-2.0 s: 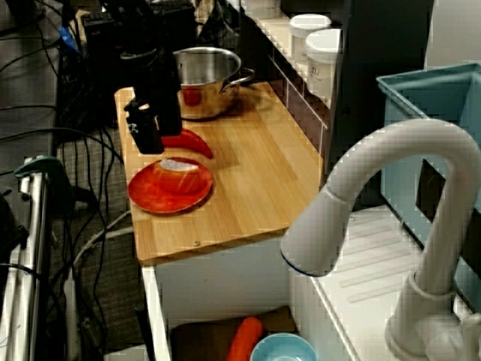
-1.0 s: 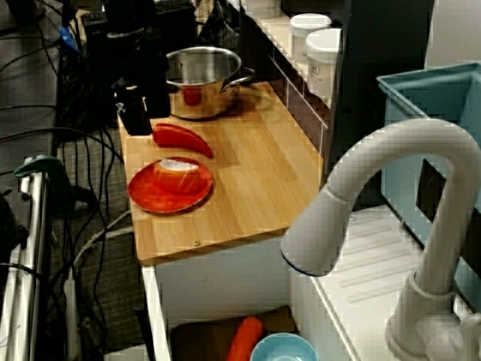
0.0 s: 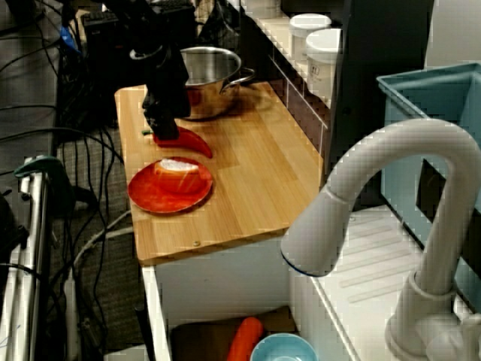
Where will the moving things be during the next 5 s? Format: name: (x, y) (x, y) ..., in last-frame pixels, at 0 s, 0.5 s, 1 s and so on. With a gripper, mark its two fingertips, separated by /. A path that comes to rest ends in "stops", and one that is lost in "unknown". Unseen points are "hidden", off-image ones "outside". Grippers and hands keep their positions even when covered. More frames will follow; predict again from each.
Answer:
red chili pepper: (181, 139) (181, 140) (176, 141) (170, 134) (169, 94) (172, 54) (178, 67) (194, 86) stops
black robot gripper: (168, 138)/(181, 115) (169, 146)/(182, 125) (165, 146)/(177, 129) (162, 136)/(174, 122) (161, 96)/(172, 82) (165, 56)/(175, 42) (174, 48)/(185, 31) (177, 60)/(187, 42) (164, 73)/(176, 59) (148, 95)/(166, 77) (148, 134)/(164, 112)

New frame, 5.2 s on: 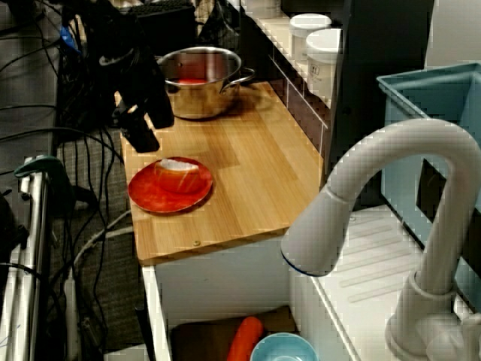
salmon sushi piece: (178, 175) (178, 175) (178, 175) (178, 175) (179, 175) (181, 172) (188, 153) (200, 134) (200, 137) (199, 143) (198, 144)
black robot gripper: (148, 150)/(164, 126) (142, 173)/(160, 146) (152, 174)/(169, 147) (159, 176)/(176, 150) (162, 181)/(179, 155) (166, 180)/(181, 158) (173, 159)/(187, 140) (185, 137)/(197, 119) (195, 136)/(208, 118) (193, 144)/(207, 127) (191, 148)/(204, 131)

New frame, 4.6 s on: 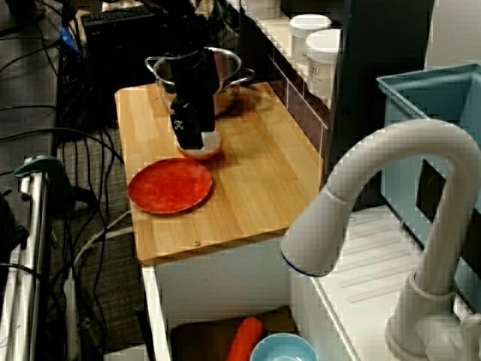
salmon sushi piece: (199, 144) (197, 144) (196, 144) (195, 145) (194, 147) (212, 137) (230, 128) (240, 128) (244, 135) (249, 142) (250, 144)
black robot gripper: (192, 147)/(205, 129) (192, 148)/(204, 131) (195, 148)/(207, 129) (194, 152)/(205, 131) (189, 157)/(200, 135) (208, 147)/(218, 125) (227, 138)/(236, 115) (231, 135)/(240, 114) (225, 138)/(235, 117) (219, 140)/(230, 121) (196, 120)/(207, 102)

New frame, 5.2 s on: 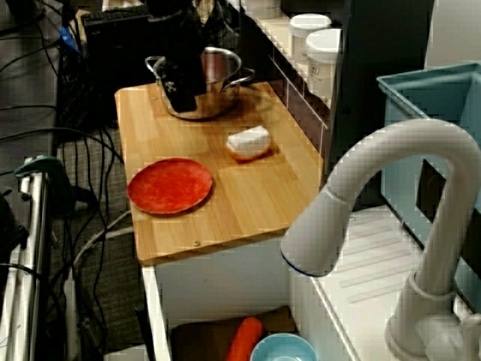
black robot gripper: (185, 109)/(197, 92) (178, 69)/(190, 52) (183, 59)/(191, 41) (184, 68)/(192, 50) (182, 77)/(189, 59) (179, 81)/(185, 62) (188, 76)/(191, 58) (196, 75)/(194, 58) (200, 79)/(197, 62) (205, 84)/(199, 67) (209, 89)/(202, 72)

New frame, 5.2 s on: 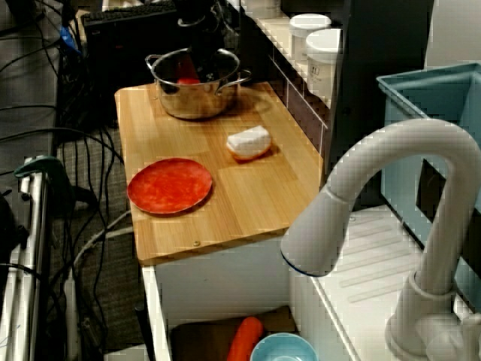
red chili pepper: (194, 87) hidden hidden hidden (192, 83) (193, 72) (189, 62) (185, 56) (184, 61) (182, 65) (173, 84)
black robot gripper: (211, 91)/(203, 74) (209, 94)/(202, 78) (206, 97)/(202, 82) (205, 96)/(201, 81) (204, 88)/(201, 74) (204, 77)/(201, 63) (200, 68)/(199, 54) (196, 63)/(196, 48) (196, 68)/(198, 53) (194, 74)/(197, 58) (184, 93)/(190, 76)

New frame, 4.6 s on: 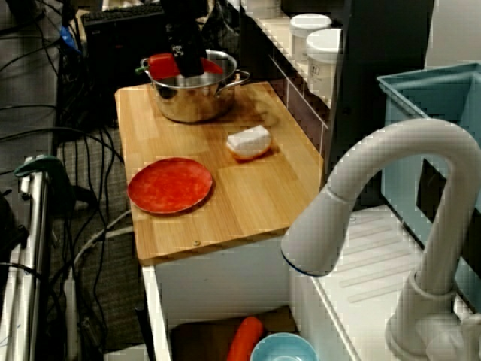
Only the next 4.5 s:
red chili pepper: (180, 65) (171, 88) (166, 114) (164, 138) (168, 148) (166, 161) (166, 172) (163, 184) stops
black robot gripper: (192, 74)/(196, 58) (182, 98)/(189, 81) (177, 124)/(185, 106) (175, 149)/(184, 130) (179, 160)/(189, 141) (176, 173)/(186, 154) (174, 182)/(185, 157) (168, 178)/(181, 152) (161, 155)/(174, 131) (162, 147)/(172, 124)

